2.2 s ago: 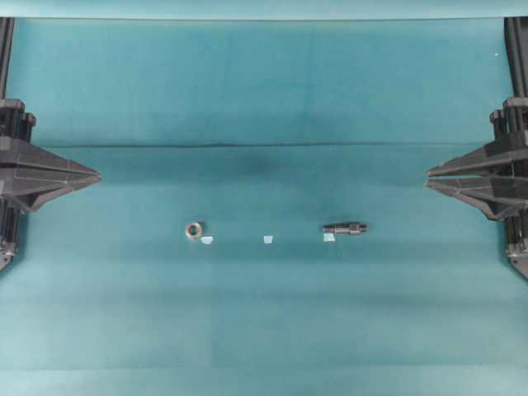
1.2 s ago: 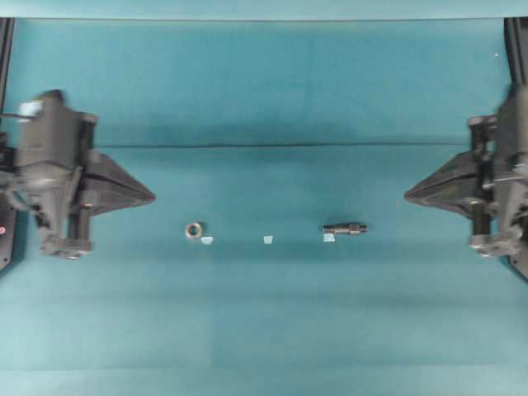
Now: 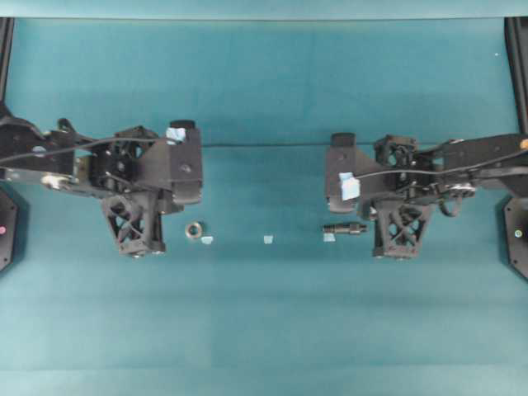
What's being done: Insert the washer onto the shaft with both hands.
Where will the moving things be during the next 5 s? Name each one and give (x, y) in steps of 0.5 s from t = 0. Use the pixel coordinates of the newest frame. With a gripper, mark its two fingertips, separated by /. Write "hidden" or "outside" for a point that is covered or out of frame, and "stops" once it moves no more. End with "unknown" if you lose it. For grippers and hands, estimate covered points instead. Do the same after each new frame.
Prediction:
robot's left gripper: (187, 207)/(187, 208) (187, 211)/(188, 214) (185, 194)/(188, 241) (193, 198)/(195, 245) (198, 211)/(198, 257) stops
robot's right gripper: (362, 213)/(362, 213) (353, 221)/(353, 208) (354, 244)/(355, 190) (360, 253)/(359, 200) (356, 256)/(354, 204) (359, 257)/(358, 205) (358, 257)/(357, 206) (358, 256)/(356, 205) stops

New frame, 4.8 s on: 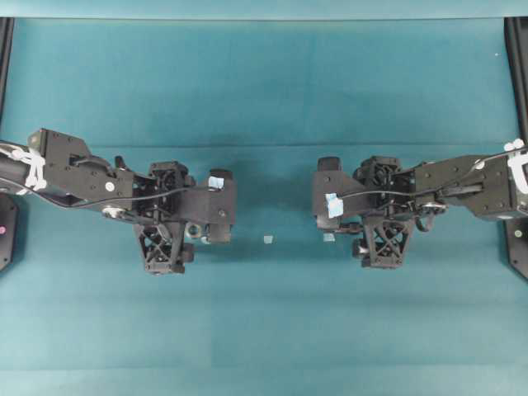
metal washer: (194, 230) (194, 230) (194, 230) (194, 230) (194, 230) (194, 230) (194, 230) (196, 230) (209, 226) (221, 226) (231, 229)
dark metal shaft: (345, 229) (345, 229) (345, 229) (345, 229) (345, 229) (345, 229) (345, 229) (346, 230) (336, 229) (329, 233) (324, 238)
robot's left gripper: (201, 209)/(199, 254) (203, 209)/(201, 254) (202, 214)/(201, 248) (201, 223)/(200, 241) (201, 224)/(200, 242) (201, 224)/(200, 242) (201, 224)/(200, 242) (201, 224)/(200, 243) (215, 217)/(215, 236) (225, 211)/(225, 231) (231, 214)/(231, 234)
robot's right gripper: (355, 253)/(355, 202) (356, 253)/(355, 202) (355, 250)/(355, 204) (355, 232)/(355, 224) (355, 230)/(355, 225) (355, 231)/(355, 227) (355, 232)/(354, 228) (355, 232)/(354, 228) (343, 231)/(343, 226) (339, 234)/(339, 229) (333, 238)/(333, 233)

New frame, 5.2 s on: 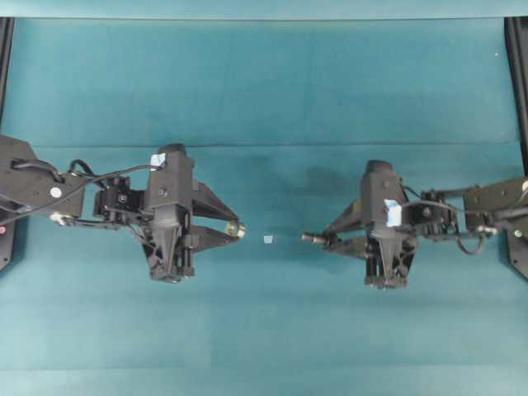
metal washer: (235, 229) (252, 235) (265, 238) (270, 238) (278, 238) (280, 240) (281, 242) (283, 243) (287, 243) (291, 244) (292, 245)
dark metal shaft: (323, 240) (318, 244) (313, 246) (309, 248) (307, 248) (303, 247) (299, 246) (297, 246) (296, 245) (292, 244) (291, 245)
robot's left gripper: (237, 218)/(238, 239) (253, 226)/(253, 246) (268, 227)/(269, 247) (275, 227)/(276, 247) (283, 227)/(284, 247) (283, 228)/(284, 248) (283, 231)/(284, 251) (286, 231)/(286, 251) (288, 232)/(289, 252) (293, 233)/(293, 253) (294, 233)/(295, 253)
robot's right gripper: (331, 242)/(331, 238) (327, 249)/(327, 245) (320, 250)/(320, 246) (318, 255)/(318, 250) (316, 255)/(316, 250) (312, 254)/(312, 250) (308, 252)/(308, 247) (305, 252)/(305, 247) (304, 251)/(304, 246) (298, 250)/(298, 245) (298, 250)/(298, 245)

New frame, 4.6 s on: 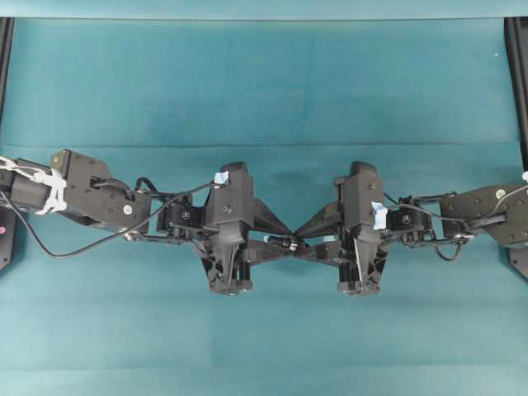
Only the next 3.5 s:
robot's left gripper: (293, 233)/(293, 253) (294, 233)/(295, 253) (296, 219)/(298, 261) (295, 215)/(297, 259) (260, 204)/(261, 249) (227, 208)/(226, 254) stops

